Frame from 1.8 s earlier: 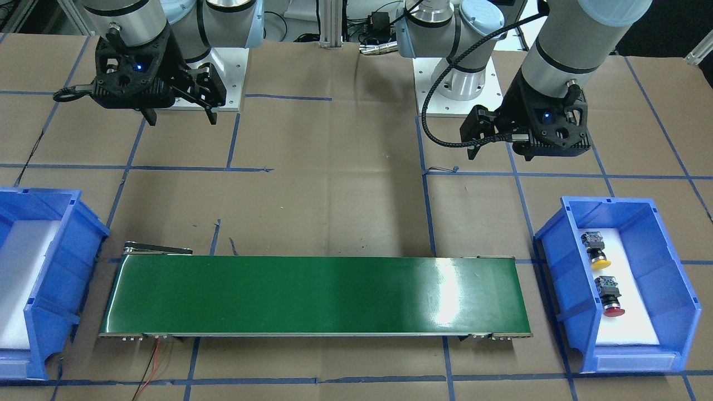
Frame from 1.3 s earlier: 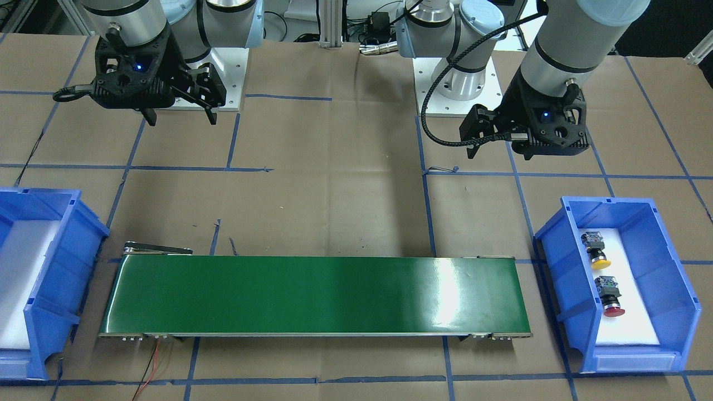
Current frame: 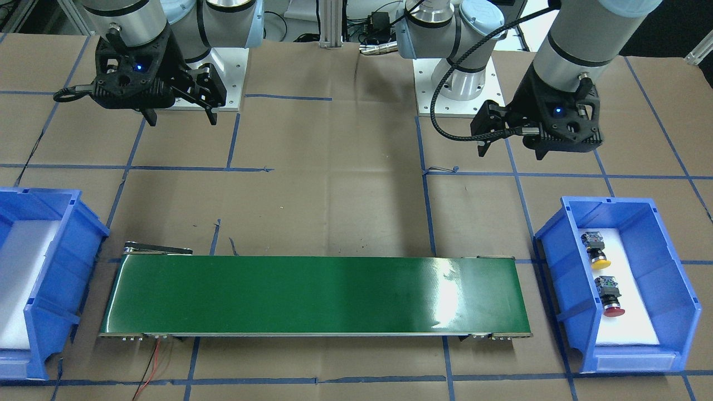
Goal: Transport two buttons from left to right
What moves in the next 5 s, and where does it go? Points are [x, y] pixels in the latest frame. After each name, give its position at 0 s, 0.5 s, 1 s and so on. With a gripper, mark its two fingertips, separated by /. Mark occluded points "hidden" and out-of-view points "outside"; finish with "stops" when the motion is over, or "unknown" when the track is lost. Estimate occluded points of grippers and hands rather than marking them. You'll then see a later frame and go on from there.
yellow push button: [596, 251] [596, 251] [596, 251] [596, 251] [596, 251] [596, 251] [596, 251] [596, 250] [618, 241] [652, 229] [595, 246]
robot's left gripper: [535, 156]/[483, 153] [630, 162]/[580, 161] [681, 159]/[637, 163] [669, 188]/[626, 188] [655, 217]/[613, 216] [630, 235]/[592, 233] [615, 242]/[578, 241] [610, 247]/[575, 245] [603, 246]/[586, 246] [645, 228]/[627, 229] [658, 229]/[638, 228]

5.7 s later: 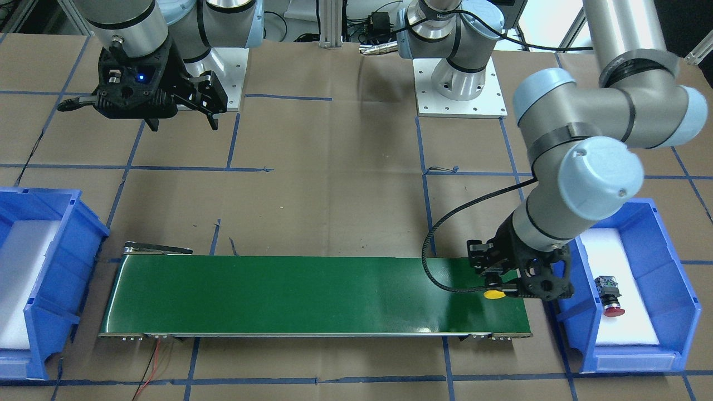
yellow push button: [492, 278] [475, 284] [457, 290] [439, 295] [428, 295] [417, 295] [405, 295] [393, 295] [380, 295] [369, 295] [360, 295]
robot's left gripper: [506, 266]/[486, 265] [465, 282]/[447, 282] [467, 288]/[441, 288] [494, 273]/[446, 274] [548, 244]/[497, 245] [631, 243]/[581, 243] [672, 253]/[625, 251] [656, 272]/[613, 269] [643, 280]/[602, 277] [634, 288]/[594, 286] [627, 293]/[593, 290]

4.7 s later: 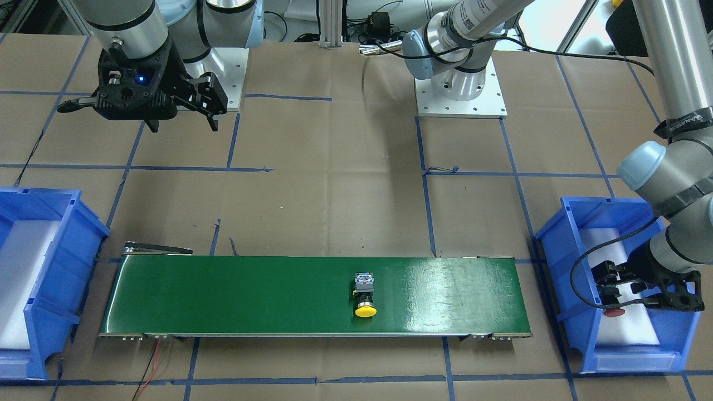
yellow push button: [364, 295] [356, 295] [342, 295] [329, 295] [320, 295] [311, 295] [299, 295] [287, 294] [274, 294] [261, 294] [248, 294]
red push button: [609, 296] [612, 295] [638, 283] [660, 272] [611, 273] [563, 274] [534, 281] [506, 288] [478, 295] [465, 295] [452, 295]
robot's left gripper: [631, 290]/[592, 287] [621, 295]/[598, 293] [638, 294]/[619, 293] [666, 268]/[644, 267] [629, 265]/[607, 265] [541, 267]/[519, 268] [499, 276]/[479, 277] [491, 285]/[471, 285] [493, 289]/[464, 291] [514, 273]/[468, 276] [523, 206]/[475, 209]
robot's right gripper: [215, 127]/[161, 128] [215, 127]/[161, 128] [215, 127]/[161, 128] [215, 127]/[161, 128] [216, 127]/[162, 128] [216, 128]/[162, 129] [216, 128]/[162, 129] [216, 128]/[163, 129] [214, 155]/[159, 156] [209, 211]/[153, 213] [210, 252]/[155, 254]

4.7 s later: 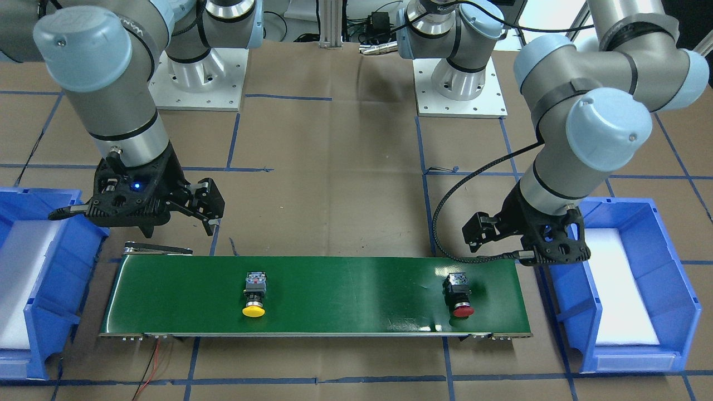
yellow push button: [255, 294] [243, 294] [230, 294] [219, 295] [211, 295] hidden hidden hidden hidden [31, 253] [37, 250]
red push button: [459, 295] [448, 295] [436, 295] [425, 295] [415, 295] [403, 295] [392, 295] [381, 295] [369, 295] [358, 295] [346, 295]
robot's left gripper: [519, 250]/[473, 252] [523, 175]/[474, 178] [512, 138]/[463, 140] [510, 149]/[461, 150] [514, 161]/[464, 162] stops
robot's right gripper: [210, 229]/[154, 231] [214, 262]/[161, 263] [231, 268]/[182, 270] [235, 285]/[190, 286] [228, 296]/[195, 297] [159, 298]/[136, 298] outside outside [28, 260]/[7, 261] [50, 255]/[31, 256] [61, 249]/[32, 250]

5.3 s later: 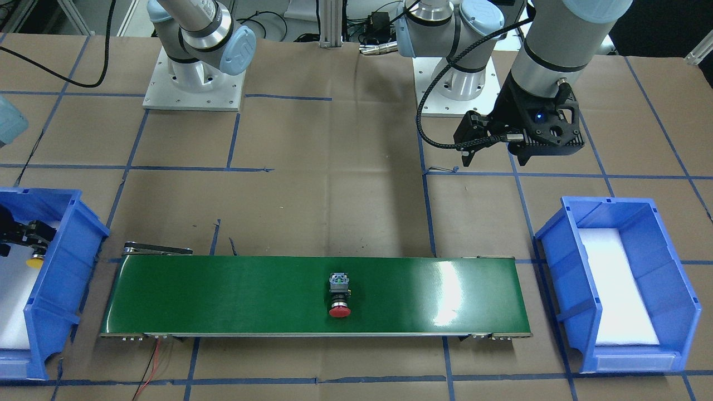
red push button: [340, 295] [330, 295] [320, 295] [308, 295] [293, 295] [279, 295] [267, 295] [255, 295] [243, 295] [231, 295] [220, 295]
robot's right gripper: [54, 250]/[10, 251] [17, 237]/outside [42, 231]/outside [194, 212]/[138, 208] [207, 222]/[152, 217] [184, 243]/[127, 239] [180, 243]/[122, 239] [183, 244]/[123, 240] [183, 243]/[123, 240] [190, 249]/[132, 246] [203, 272]/[151, 270]

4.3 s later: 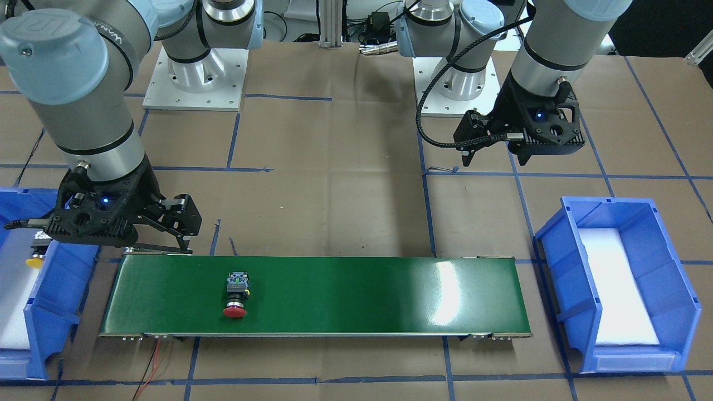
red push button: [236, 295] [225, 295] [214, 295] [203, 295] [193, 295] [141, 291] hidden hidden hidden hidden [14, 306]
robot's right gripper: [185, 244]/[126, 241] [197, 261]/[142, 258] [209, 281]/[160, 279] [220, 286]/[173, 285] [218, 290]/[178, 289] [167, 290]/[143, 290] [7, 261]/outside outside [4, 296]/outside [29, 299]/[8, 299] [27, 303]/outside

